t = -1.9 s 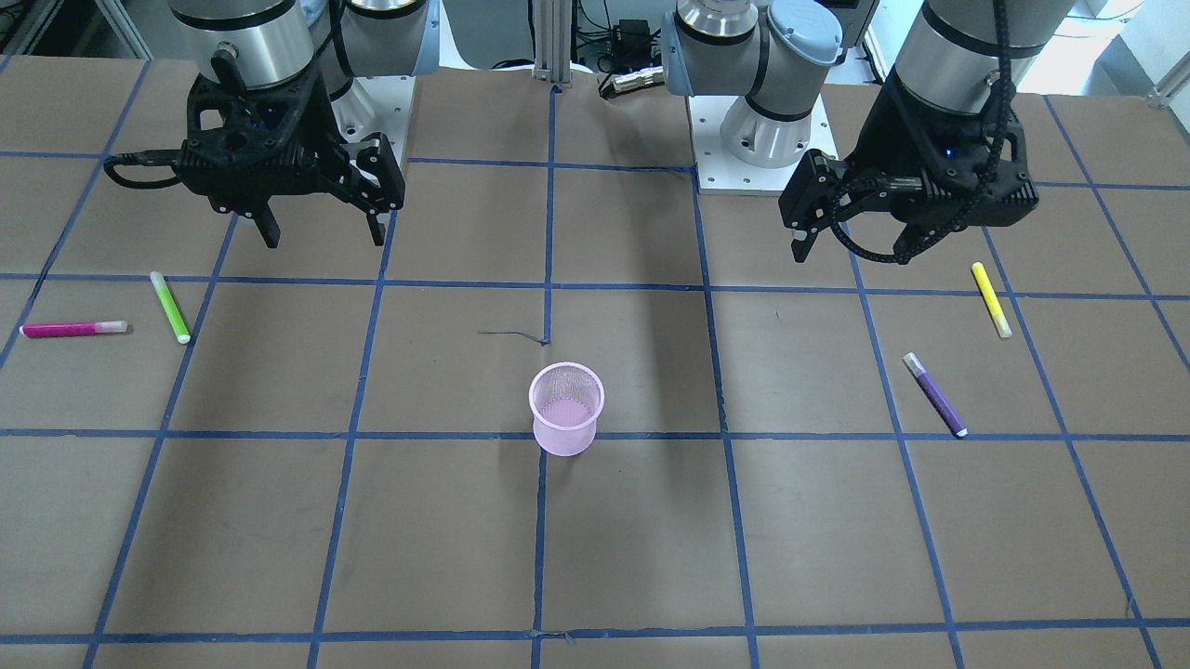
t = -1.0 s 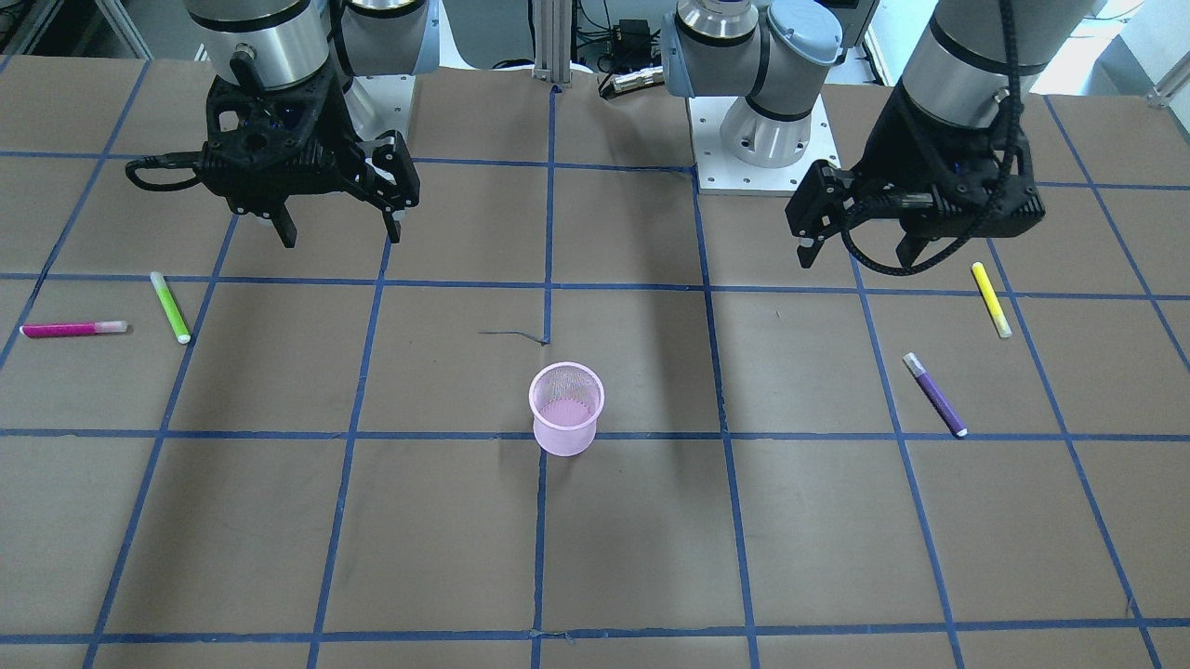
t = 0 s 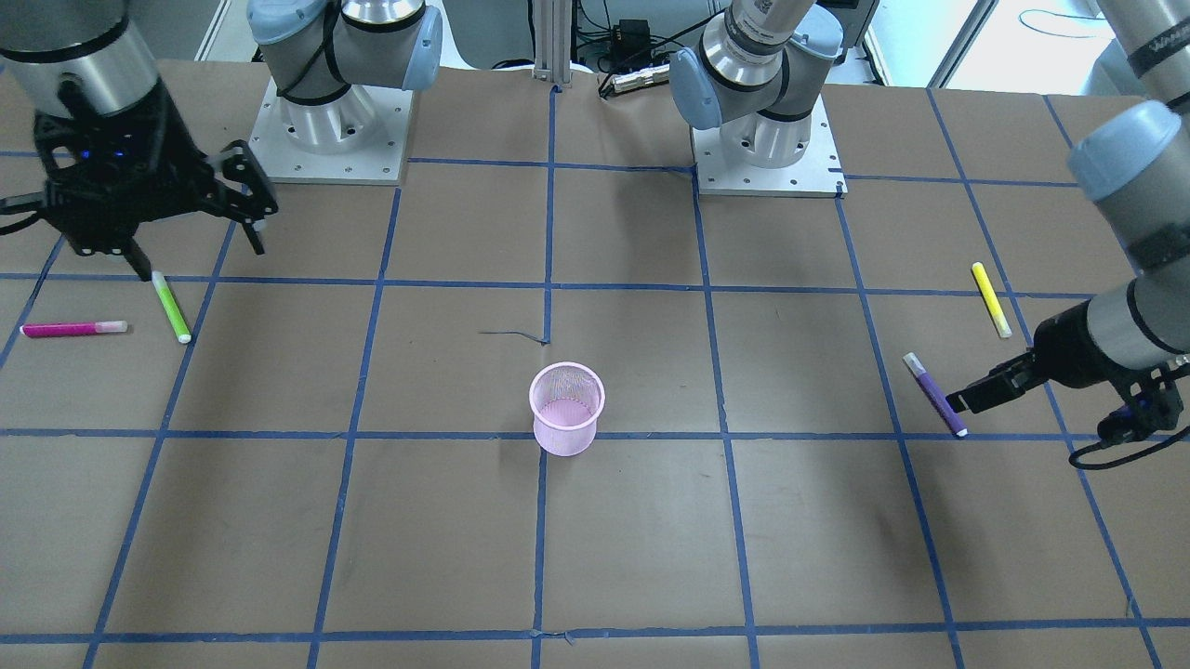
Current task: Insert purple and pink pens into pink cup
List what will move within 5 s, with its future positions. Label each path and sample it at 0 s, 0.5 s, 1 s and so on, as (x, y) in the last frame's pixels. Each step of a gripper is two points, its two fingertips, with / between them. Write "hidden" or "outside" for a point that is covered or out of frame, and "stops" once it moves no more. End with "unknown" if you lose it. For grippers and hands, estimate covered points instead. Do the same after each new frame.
purple pen: (935, 394) (935, 394) (935, 394) (935, 394) (935, 394) (935, 394) (939, 395) (927, 362) (905, 306) (883, 251) (864, 246)
robot's left gripper: (997, 377)/(950, 405) (1005, 419)/(958, 440) (986, 417)/(948, 433) (967, 419)/(941, 430) (957, 420)/(938, 428) (958, 424)/(949, 428) (962, 425)/(952, 429) (961, 421)/(950, 425) (922, 384)/(911, 388) (909, 291)/(896, 295) (872, 271)/(856, 273)
robot's right gripper: (254, 250)/(151, 274) (65, 225)/outside outside outside (12, 301)/outside (43, 302)/(4, 348) (49, 301)/(17, 343) (47, 308)/(22, 341) (47, 313)/(27, 339) (52, 316)/(33, 341) (44, 322)/(37, 332)

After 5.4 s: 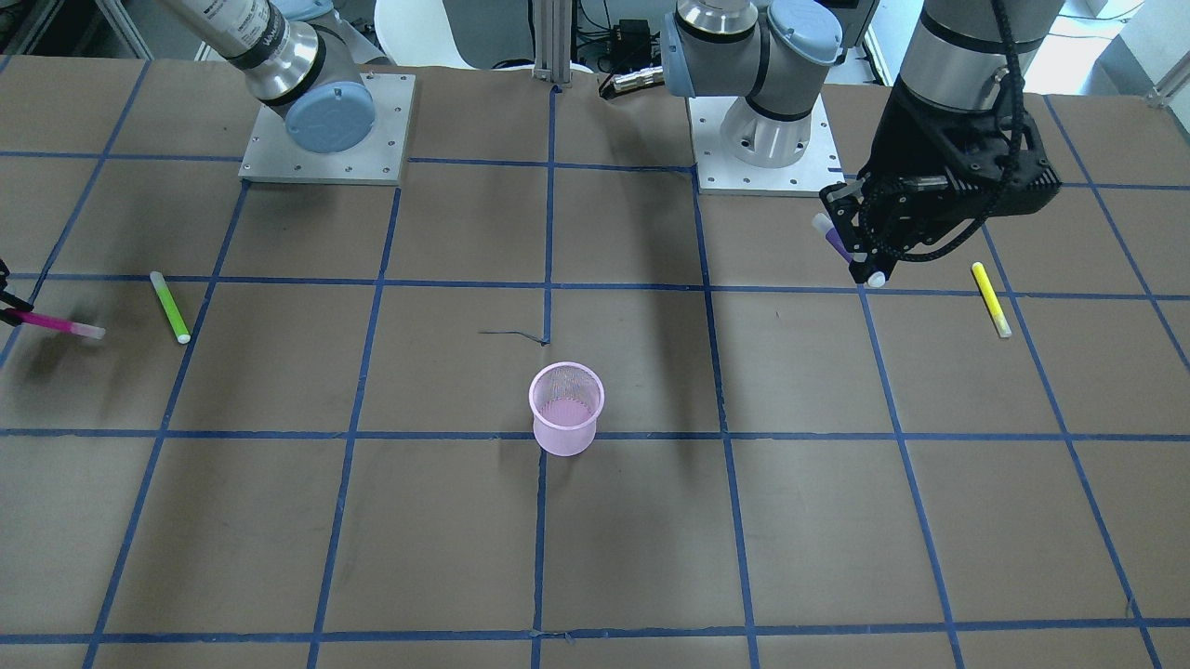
pink pen: (54, 323) (79, 306) (104, 288) (235, 294) (413, 323) (501, 349) (553, 374) (558, 395) stops
purple pen: (848, 251) (860, 254) (872, 257) (888, 257) (900, 257) (895, 259) (892, 261) (889, 262) (821, 324) (736, 396) (662, 413)
robot's left gripper: (874, 279)/(857, 281) (885, 284)/(868, 285) (905, 285)/(888, 287) (923, 285)/(906, 286) (924, 284)/(907, 285) (923, 288)/(907, 288) (916, 289)/(900, 289) (915, 290)/(899, 290) (881, 318)/(865, 317) (758, 429)/(743, 430) (662, 464)/(645, 466)
robot's right gripper: (23, 311)/(15, 321) outside (82, 257)/(69, 270) (269, 256)/(255, 267) (406, 291)/(396, 301) (500, 312)/(493, 323) (524, 334)/(518, 344) (529, 333)/(511, 362) (460, 328)/(390, 375) (365, 266)/(264, 291) (361, 248)/(259, 254)

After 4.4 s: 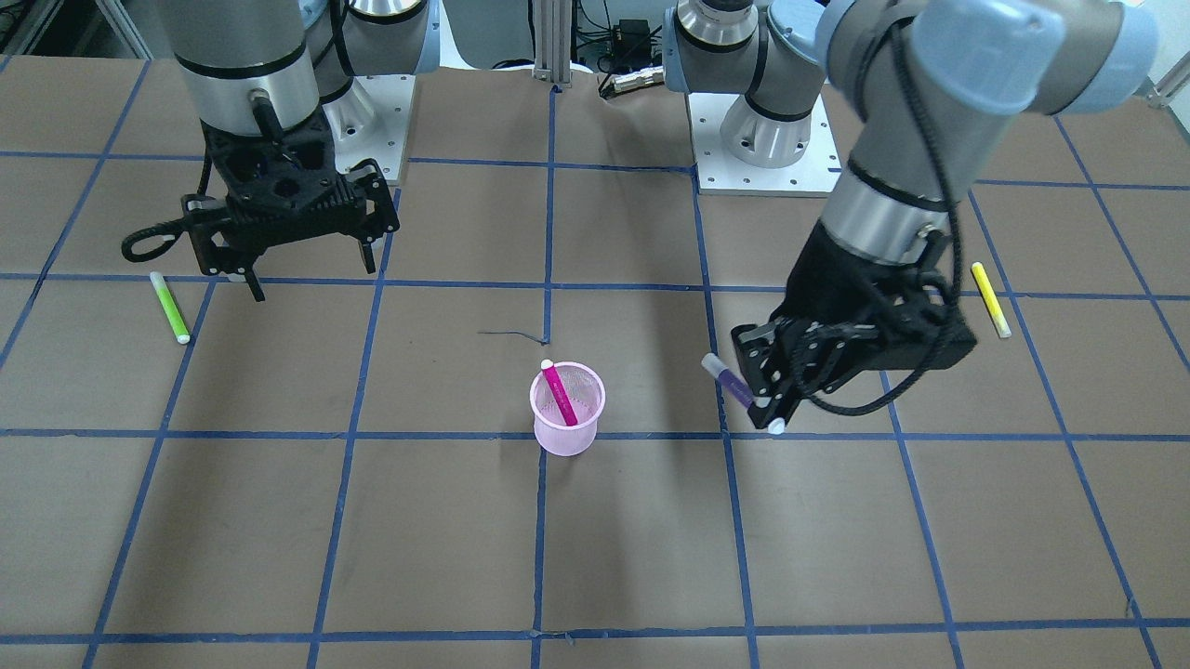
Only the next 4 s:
purple pen: (744, 394) (670, 411) (600, 427) (595, 416) (588, 409) (578, 411) stops
robot's left gripper: (774, 420)/(758, 420) (669, 464)/(652, 465) (610, 466)/(594, 467) (601, 447)/(586, 448) (596, 439)/(581, 439) (595, 430)/(581, 430) (616, 428)/(565, 429) (718, 409)/(632, 411) (924, 308)/(835, 318)
robot's right gripper: (368, 274)/(267, 300) (361, 247)/(259, 255) stops

